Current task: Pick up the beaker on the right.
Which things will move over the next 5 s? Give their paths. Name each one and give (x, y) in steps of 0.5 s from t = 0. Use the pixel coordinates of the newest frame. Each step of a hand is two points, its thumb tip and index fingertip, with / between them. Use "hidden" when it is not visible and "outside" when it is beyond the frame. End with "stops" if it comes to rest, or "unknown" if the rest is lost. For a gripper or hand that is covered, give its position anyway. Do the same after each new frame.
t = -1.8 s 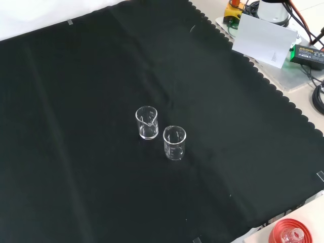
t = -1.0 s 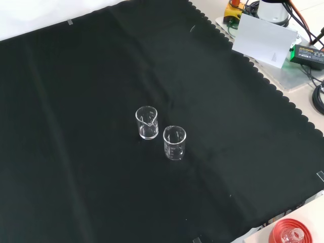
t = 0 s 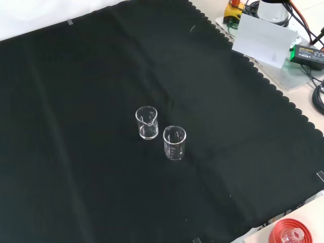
white and black robot hand: outside (142, 18)/(111, 14) (139, 37)/(107, 33) (140, 55)/(106, 54) (143, 70)/(108, 72) (145, 82)/(110, 87) (148, 88)/(113, 96) (152, 92)/(117, 103) (154, 97)/(118, 107) (156, 101)/(119, 111) (157, 105)/(120, 116)

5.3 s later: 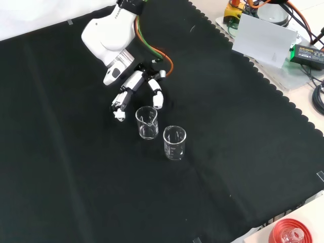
white and black robot hand: (158, 107)/(121, 119) (160, 107)/(125, 120) (163, 108)/(127, 120) (165, 111)/(128, 121) (164, 114)/(129, 125) (164, 116)/(129, 125) (165, 118)/(129, 127) (165, 118)/(130, 128) (165, 120)/(130, 129) (165, 121)/(131, 131) (165, 122)/(138, 130)

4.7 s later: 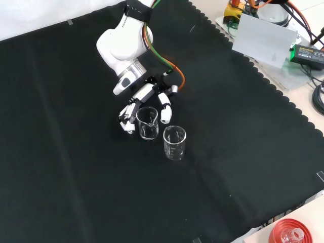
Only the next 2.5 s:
clear glass beaker: (148, 123) (151, 120) (152, 116) (152, 112) (151, 106) (153, 100)
white and black robot hand: (165, 121)/(132, 132) (165, 123)/(143, 128) (166, 120)/(144, 125) (165, 117)/(143, 121) (165, 111)/(142, 116) (167, 105)/(143, 110)

